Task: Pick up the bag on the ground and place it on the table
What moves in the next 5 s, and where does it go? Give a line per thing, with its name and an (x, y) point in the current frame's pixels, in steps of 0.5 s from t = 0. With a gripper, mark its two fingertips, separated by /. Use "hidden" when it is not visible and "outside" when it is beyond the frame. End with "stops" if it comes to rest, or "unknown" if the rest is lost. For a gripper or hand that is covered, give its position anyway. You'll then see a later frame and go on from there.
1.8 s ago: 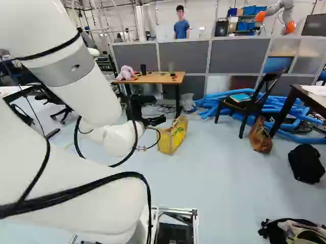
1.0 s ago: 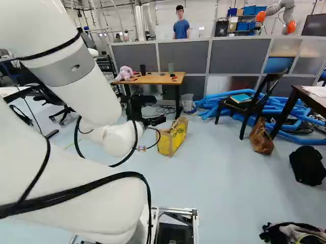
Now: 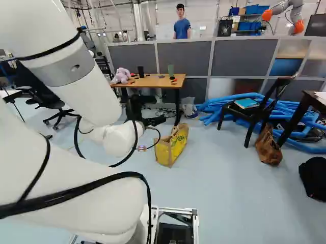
yellow and tan tote bag: (172, 145) (171, 150) (170, 156) (170, 162) (169, 168) (169, 170) stops
robot's right gripper: (138, 117)/(161, 117) (138, 117)/(161, 117) (138, 117)/(161, 117) (138, 117)/(161, 117) (138, 117)/(161, 117) (138, 117)/(161, 117) (141, 116)/(163, 117) (147, 115)/(167, 118) (151, 116)/(170, 120) (156, 121)/(173, 127) (159, 126)/(174, 133)

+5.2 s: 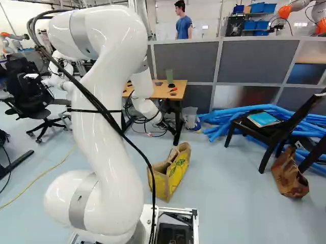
robot's right gripper: (160, 127)/(174, 136) (162, 128)/(175, 137) (163, 131)/(176, 140) (164, 135)/(176, 143) (164, 138)/(176, 146) (165, 141)/(177, 149) (167, 144)/(178, 153) (168, 148)/(179, 156) (168, 151)/(179, 159) (168, 153)/(179, 162) (168, 156)/(179, 164)

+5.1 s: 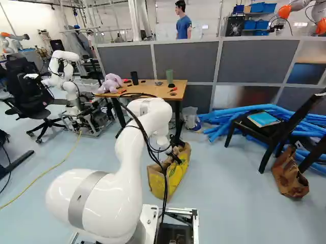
yellow and tan tote bag: (169, 171) (168, 171) (168, 172) (169, 171) (169, 170) (169, 168) (168, 166) (168, 163) (168, 160) (167, 157) (167, 155)
robot's right gripper: (169, 156)/(179, 165) (169, 159)/(179, 167) (169, 161)/(179, 169) (173, 164)/(176, 167) (174, 164)/(175, 165) (174, 162)/(175, 162) (174, 159)/(175, 160) (174, 156)/(174, 157) (173, 154)/(174, 154) (173, 151)/(174, 152) (173, 148)/(174, 149)

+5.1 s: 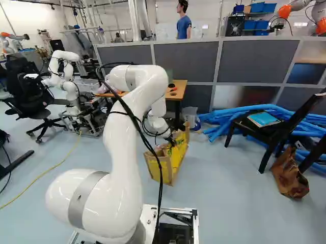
yellow and tan tote bag: (167, 154) (166, 151) (164, 148) (163, 146) (161, 143) (159, 140) (157, 137) (155, 134) (153, 130) (151, 126) (151, 123)
robot's right gripper: (173, 147)/(174, 148) (173, 144)/(174, 145) (171, 142)/(172, 143) (169, 139)/(170, 140) (167, 136)/(168, 137) (165, 133)/(166, 134) (162, 130)/(164, 130) (160, 126)/(161, 127) (158, 122)/(159, 123) (157, 117)/(158, 118) (156, 112)/(157, 113)

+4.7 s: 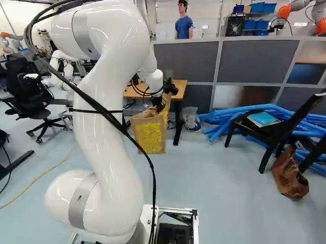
yellow and tan tote bag: (151, 125) (151, 121) (150, 117) (153, 115) (155, 112) (158, 109) (160, 107) (161, 106) (161, 104) (159, 100) (153, 97)
robot's right gripper: (156, 115)/(157, 116) (156, 110)/(157, 111) (155, 106)/(156, 107) (154, 103)/(155, 104) (155, 100)/(156, 101) (157, 97)/(158, 97) (158, 95)/(159, 95) (158, 95)/(159, 95) (159, 95)/(160, 95) (161, 92)/(163, 92) (164, 92)/(166, 91)

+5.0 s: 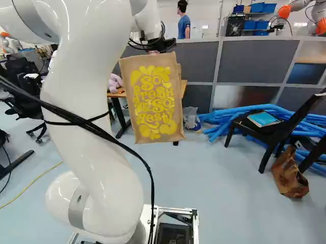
yellow and tan tote bag: (153, 97) (152, 94) (151, 88) (150, 86) stops
robot's right gripper: (164, 92)/(166, 91) (166, 89)/(168, 88) (165, 82)/(167, 81) (164, 78)/(166, 78) stops

